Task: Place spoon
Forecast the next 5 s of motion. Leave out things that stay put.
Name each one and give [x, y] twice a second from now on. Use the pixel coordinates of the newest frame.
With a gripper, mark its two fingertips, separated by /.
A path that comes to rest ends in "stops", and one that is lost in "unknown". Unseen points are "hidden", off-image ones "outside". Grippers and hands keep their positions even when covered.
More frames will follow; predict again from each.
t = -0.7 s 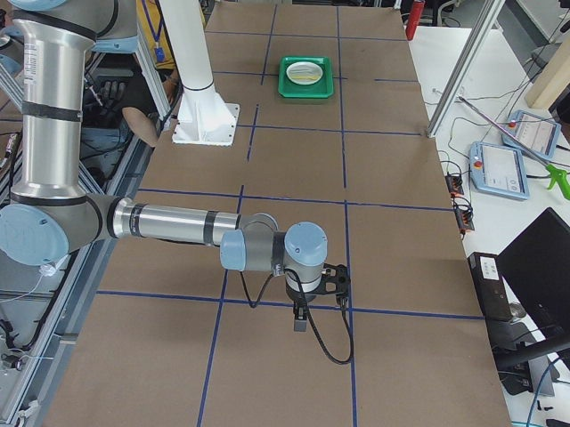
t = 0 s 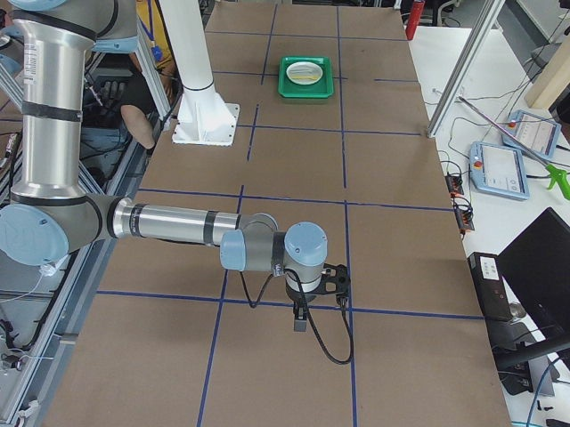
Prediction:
right gripper: outside outside outside [324, 37]/[324, 34] [313, 64]/[313, 61] [310, 72]/[310, 69] [307, 79]/[307, 76] stops

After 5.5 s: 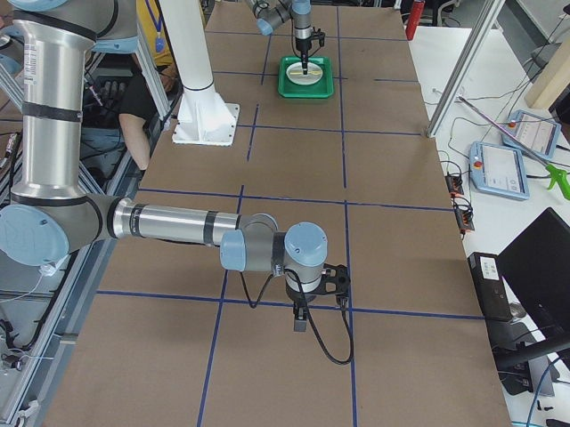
yellow plastic spoon: [305, 73] [305, 84] [304, 89] stops
right gripper: [305, 74]/[305, 72] [305, 85]/[305, 83] [305, 89]/[305, 87] [306, 88]/[306, 85] [307, 88]/[307, 84] [316, 68]/[316, 65] outside outside outside outside outside

